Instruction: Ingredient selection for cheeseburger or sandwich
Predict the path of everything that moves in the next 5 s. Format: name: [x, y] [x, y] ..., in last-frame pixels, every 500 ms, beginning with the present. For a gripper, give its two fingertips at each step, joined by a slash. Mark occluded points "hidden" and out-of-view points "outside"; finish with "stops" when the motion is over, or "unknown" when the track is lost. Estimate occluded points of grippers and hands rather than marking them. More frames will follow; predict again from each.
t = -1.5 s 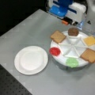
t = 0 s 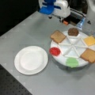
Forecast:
gripper: [51, 19]/[61, 22] [51, 19]/[59, 19] [52, 24]/[59, 22] [53, 29]/[59, 27] [53, 32]/[58, 30] [53, 34]/[58, 32] [54, 35]/[59, 31] [55, 33]/[60, 29] [55, 34]/[59, 29] [54, 35]/[58, 30] [54, 36]/[59, 30]

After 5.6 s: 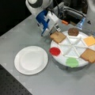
light brown bread slice: [58, 37] [58, 37] [55, 35] [51, 34] [46, 32] [40, 39] [34, 46] [30, 52] [29, 56] [29, 57] [28, 58]
gripper: [55, 37]/[59, 32] [56, 36]/[58, 33] [55, 34]/[56, 33] [51, 30]/[51, 29] [44, 30]/[45, 30] [32, 40]/[32, 40] [28, 46]/[28, 46] [28, 50]/[29, 50] [27, 54]/[28, 54] [28, 55]/[28, 55] [26, 56]/[30, 55]

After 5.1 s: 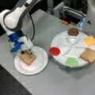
gripper: [26, 56]/[30, 55] [25, 56]/[31, 55] [18, 50]/[25, 54] [20, 41]/[28, 47] [32, 33]/[41, 39] [52, 31]/[62, 37] [58, 32]/[68, 39] [66, 40]/[78, 47] [67, 40]/[79, 46] [68, 40]/[79, 47] [68, 40]/[79, 47]

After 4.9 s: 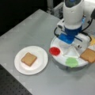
brown bread slice: [89, 56] [89, 56] [89, 56] [89, 56] [89, 54] [91, 52] [92, 49] [92, 46] [91, 44] [91, 43] [91, 42]
brown burger patty: hidden hidden hidden hidden hidden hidden hidden [60, 35] [60, 35] [58, 36] [57, 36]
red tomato slice: [55, 51] [55, 51] [55, 51] [55, 51] [56, 53] [57, 55] [60, 57] [63, 59] [66, 60] [67, 61] [69, 61]
green lettuce leaf: [72, 62] [72, 62] [72, 62] [72, 62] [74, 62] [78, 62] [81, 61] [85, 60] [87, 59] [88, 58] [89, 57]
gripper: [68, 40]/[79, 47] [68, 41]/[78, 47] [67, 42]/[78, 48] [67, 43]/[77, 49] [66, 43]/[77, 49] [65, 44]/[77, 48] [65, 46]/[78, 47] [65, 48]/[78, 46] [65, 49]/[77, 46] [65, 49]/[77, 46] [65, 50]/[77, 46]

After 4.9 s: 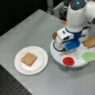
brown bread slice: [91, 42] [90, 41] [90, 40] [89, 39] [89, 39] stops
brown burger patty: [57, 36] [57, 37] [56, 38] [55, 38] [55, 39] [55, 39] [55, 39] hidden [56, 39] stops
red tomato slice: [69, 61] [69, 62] [71, 62] [72, 62] stops
green lettuce leaf: [89, 57] [89, 56] [90, 55] [90, 54] stops
gripper: [65, 50]/[77, 46] [65, 50]/[77, 46] [66, 50]/[76, 45] [66, 51]/[76, 45] [66, 51]/[76, 45] [65, 49]/[76, 45] [63, 46]/[75, 44] [59, 45]/[73, 43] [58, 39]/[73, 40] [55, 29]/[68, 34] [49, 25]/[60, 30]

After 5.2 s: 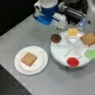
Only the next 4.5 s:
gripper: [48, 24]/[58, 29] [47, 24]/[56, 29] [48, 26]/[57, 30] [48, 30]/[56, 32] [49, 36]/[57, 36] [50, 36]/[57, 34] [53, 37]/[59, 35] [53, 37]/[59, 35] [54, 39]/[59, 37] [53, 39]/[58, 37]

